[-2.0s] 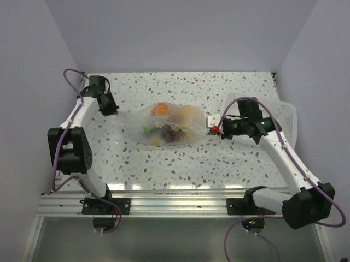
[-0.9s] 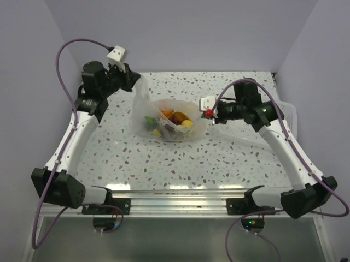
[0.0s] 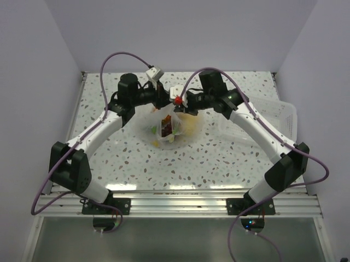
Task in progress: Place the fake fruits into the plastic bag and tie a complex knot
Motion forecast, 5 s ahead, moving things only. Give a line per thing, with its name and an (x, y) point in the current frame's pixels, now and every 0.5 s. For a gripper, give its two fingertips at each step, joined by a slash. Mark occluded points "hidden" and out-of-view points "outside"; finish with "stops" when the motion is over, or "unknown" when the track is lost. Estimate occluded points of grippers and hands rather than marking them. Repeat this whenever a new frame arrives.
robot's left gripper: (176, 98)/(176, 98) (155, 87)/(164, 96) (142, 84)/(154, 103) (151, 77)/(160, 98) (178, 97)/(179, 114) (183, 103)/(183, 103) (183, 100)/(183, 100) (183, 98)/(183, 98) (181, 92)/(181, 92) (178, 91)/(178, 91) (173, 83)/(173, 84)
robot's right gripper: (174, 110)/(174, 110) (179, 117)/(179, 117) (185, 111)/(185, 111) (187, 108)/(187, 108) (185, 107)/(185, 106) (186, 112)/(190, 95) (189, 111)/(192, 91) (176, 117)/(172, 97) (180, 125)/(175, 111) (179, 122)/(176, 112) (176, 110)/(176, 110)

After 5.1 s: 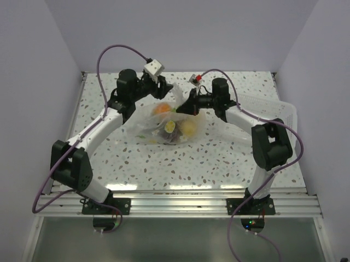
clear plastic bag of fake fruits: (167, 121) (168, 121) (171, 121) (171, 121) (173, 121) (176, 121) (176, 123) (175, 122) stops
robot's left gripper: (165, 78)/(173, 85) (133, 80)/(138, 100) (132, 118)/(127, 136) (138, 117)/(136, 138) (157, 112)/(153, 133) (173, 123)/(173, 123) (180, 105)/(180, 105) (176, 103)/(176, 103) (180, 103)/(180, 103) (177, 101)/(179, 106) (162, 92)/(168, 106)
robot's right gripper: (177, 111)/(177, 110) (178, 109)/(178, 109) (180, 108)/(180, 108) (179, 109)/(179, 109) (176, 114)/(176, 114) (173, 115)/(173, 114) (172, 117)/(172, 112) (173, 122)/(172, 110) (169, 115)/(169, 104) (170, 113)/(169, 108) (167, 113)/(167, 112)

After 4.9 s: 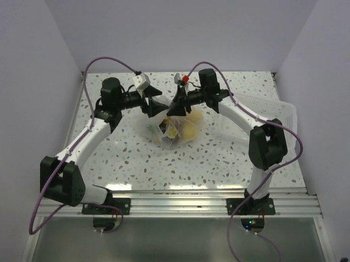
robot's left gripper: (162, 93)/(169, 106) (144, 93)/(152, 110) (143, 113)/(148, 130) (159, 115)/(159, 115) (170, 116)/(170, 116) (170, 114)/(170, 114) (162, 110)/(166, 116) (149, 94)/(156, 103) (157, 94)/(157, 94) (153, 92)/(158, 99) (160, 98)/(161, 99)
robot's right gripper: (167, 114)/(167, 110) (167, 112)/(167, 112) (167, 113)/(167, 113) (169, 115)/(168, 112) (170, 121)/(169, 112) (170, 120)/(168, 110) (168, 112)/(168, 112) (168, 112)/(168, 112) (169, 114)/(169, 114) stops

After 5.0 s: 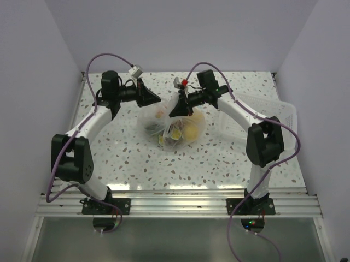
clear plastic bag of fake fruits: (172, 123) (172, 122) (176, 122) (176, 122) (179, 119) (177, 118) stops
robot's left gripper: (160, 99)/(161, 99) (157, 96)/(157, 96) (170, 124)/(170, 124) (171, 117)/(171, 117) (161, 109)/(161, 109) (156, 104)/(156, 104) (158, 92)/(158, 92) (159, 87)/(159, 87) (169, 88)/(169, 88) (172, 87)/(172, 87) (174, 86)/(174, 86)
robot's right gripper: (170, 115)/(170, 115) (170, 111)/(170, 110) (168, 111)/(168, 111) (171, 111)/(171, 111) (171, 110)/(171, 110) (174, 105)/(176, 99) (175, 101)/(176, 100) (176, 109)/(181, 97) (170, 113)/(180, 99) (173, 99)/(183, 87) (165, 102)/(175, 90)

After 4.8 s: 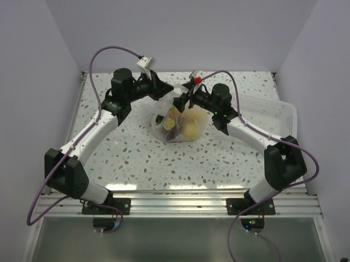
robot's left gripper: (173, 87)/(173, 87) (175, 84)/(175, 84) (169, 78)/(169, 78) (162, 79)/(162, 79) (160, 92)/(160, 92) (157, 94)/(157, 94) (121, 83)/(132, 95) (153, 112)/(149, 133) (167, 121)/(167, 122) (173, 107)/(173, 107) (173, 112)/(173, 112)
robot's right gripper: (169, 99)/(180, 86) (165, 102)/(173, 94) (170, 105)/(170, 105) (171, 109)/(171, 109) (177, 125)/(177, 125) (177, 119)/(177, 119) (181, 123)/(181, 123) (181, 123)/(181, 123) (181, 125)/(181, 125) (178, 124)/(178, 124) (175, 121)/(175, 121)

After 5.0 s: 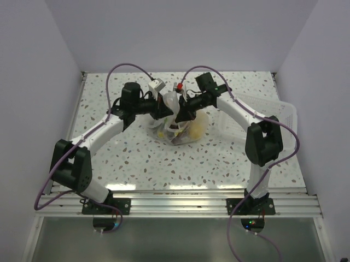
robot's left gripper: (173, 112)/(173, 112) (175, 116)/(177, 117) (161, 111)/(170, 123) (138, 118)/(149, 130) (146, 112)/(158, 122) (163, 115)/(168, 120) (168, 116)/(169, 119) (166, 110)/(166, 110) (171, 116)/(171, 116) (170, 119)/(170, 119) (169, 119)/(169, 119)
robot's right gripper: (175, 121)/(175, 121) (175, 120)/(175, 120) (173, 119)/(173, 119) (173, 119)/(173, 119) (172, 118)/(172, 118) (171, 117)/(171, 117) (170, 118)/(170, 118) (171, 119)/(171, 119) (173, 123)/(173, 121) (175, 129)/(173, 122) (173, 124)/(172, 116)

